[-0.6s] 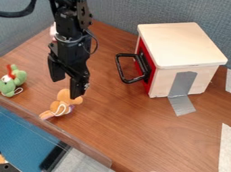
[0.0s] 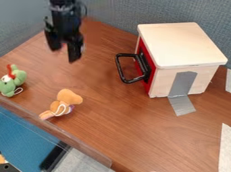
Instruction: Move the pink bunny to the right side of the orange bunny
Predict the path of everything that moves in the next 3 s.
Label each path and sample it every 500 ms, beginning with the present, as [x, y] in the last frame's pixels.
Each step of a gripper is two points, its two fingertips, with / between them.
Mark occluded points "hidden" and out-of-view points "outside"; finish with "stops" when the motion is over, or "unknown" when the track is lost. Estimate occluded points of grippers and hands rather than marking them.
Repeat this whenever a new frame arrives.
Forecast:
pink plush bunny: hidden hidden hidden [60, 31] [64, 31] [76, 38] [90, 57]
black robot gripper: [55, 50]/[74, 61] [51, 43]/[69, 53] [47, 37]/[65, 45] [45, 32]/[60, 39] [51, 34]/[61, 39] [61, 39]/[69, 44] [71, 59]/[79, 65]

